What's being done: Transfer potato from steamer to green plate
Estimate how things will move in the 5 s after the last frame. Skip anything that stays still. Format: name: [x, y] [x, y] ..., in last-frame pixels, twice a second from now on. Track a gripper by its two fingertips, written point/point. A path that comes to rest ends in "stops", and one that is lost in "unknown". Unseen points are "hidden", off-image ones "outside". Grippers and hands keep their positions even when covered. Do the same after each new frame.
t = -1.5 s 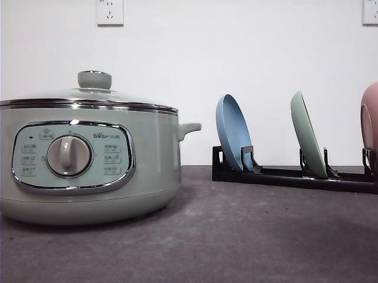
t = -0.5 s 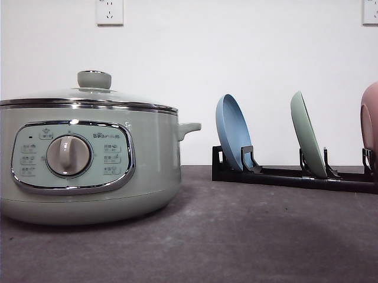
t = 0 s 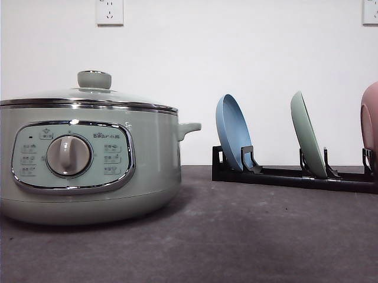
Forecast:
green plate: [309, 134] [309, 134] [309, 134] [309, 134] [309, 134] [309, 134] [309, 134] [309, 134] [309, 134] [305, 128] [304, 85]
robot's right gripper: outside outside outside outside outside [295, 9]/[321, 24] [285, 66]/[310, 76] [284, 100]/[302, 106] [290, 101]/[292, 102] [284, 97]/[285, 97] [273, 40]/[274, 40]

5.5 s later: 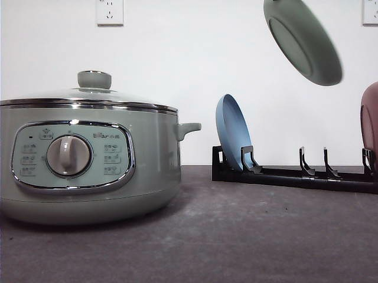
green plate: [303, 39] [314, 80] [311, 146] [299, 192] [297, 227] stops
robot's left gripper: outside outside outside outside outside outside outside outside outside [58, 3]/outside [102, 74]/[129, 63]
robot's right gripper: outside [273, 44]/[273, 44] [273, 131]/[273, 131] [264, 191]/[264, 190] [255, 266]/[271, 237] [238, 220]/[258, 198] [190, 26]/[217, 40] outside outside outside outside

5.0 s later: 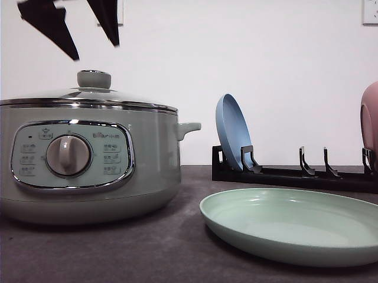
glass steamer lid: [90, 96] [90, 96] [90, 96] [89, 94] [85, 88] [65, 66] [36, 51] [22, 46] stops
robot's left gripper: [102, 74]/[129, 63] [108, 102]/[135, 94] [108, 110]/[131, 104] [112, 107]/[120, 106] [115, 105]/[115, 105] [82, 55]/[82, 55] [12, 40]/[12, 40] outside stops
robot's right gripper: outside outside outside outside outside outside outside outside/[179, 8] [96, 31]/[120, 50] [74, 106]/[104, 115] [72, 138]/[104, 142]

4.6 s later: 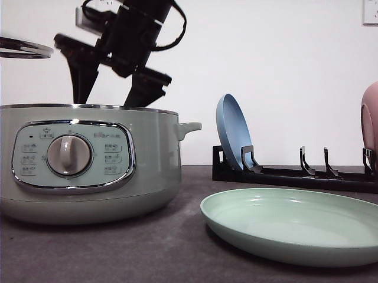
glass steamer lid: [21, 46] [21, 46] [21, 45] [21, 45] [24, 44] [33, 40] [41, 36] [45, 34] [49, 33] [56, 30] [68, 37]
orange-brown potato: hidden hidden hidden hidden [156, 26] [251, 16] [307, 75] [307, 161] [294, 206] stops
robot's left gripper: outside outside outside outside outside [12, 40]/[12, 40] [33, 37]/[33, 37] [42, 36]/[42, 36] [48, 35]/[48, 35] [61, 32]/[61, 32] [81, 28]/[81, 28]
robot's right gripper: [73, 114]/[105, 122] [71, 142]/[103, 146] [76, 155]/[97, 157] [80, 139]/[94, 141] [131, 18]/[143, 24] outside/[243, 4] [285, 61]/[298, 66] [290, 150]/[305, 156] [272, 199]/[290, 205] [261, 194]/[308, 208] [259, 76]/[299, 93]

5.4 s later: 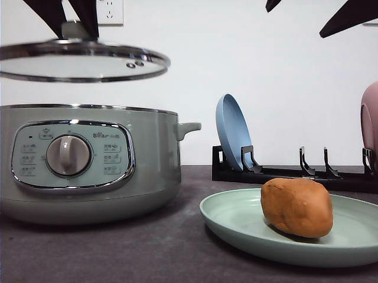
glass steamer lid: [81, 57] [84, 70] [88, 84] [90, 94] stops
robot's left gripper: [101, 56]/[101, 56] [114, 87]/[114, 87] [118, 101]/[118, 101] [116, 103]/[116, 103] [115, 103]/[115, 103] [112, 103]/[112, 103] [110, 102]/[112, 102] [97, 99]/[119, 95] [94, 70]/[116, 65] outside outside
robot's right gripper: [268, 8]/[307, 30] [277, 11]/[316, 31] [279, 12]/[319, 31] [280, 12]/[319, 31] [280, 13]/[319, 31] [280, 13]/[319, 31] [282, 16]/[322, 34] [282, 16]/[322, 34] [284, 20]/[324, 38] [273, 16]/[310, 48] [296, 35]/[296, 35]

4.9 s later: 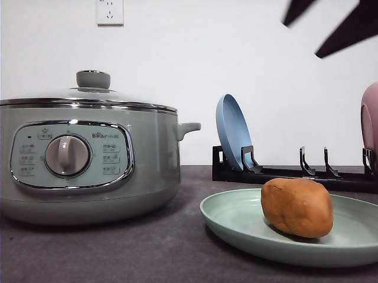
robot's right gripper: [288, 28]/[299, 39] [296, 36]/[296, 36] [296, 36]/[296, 36] [296, 36]/[296, 36] [296, 36]/[296, 36] [296, 36]/[296, 36] [296, 36]/[296, 36] [296, 36]/[296, 36] [296, 36]/[296, 36] outside outside

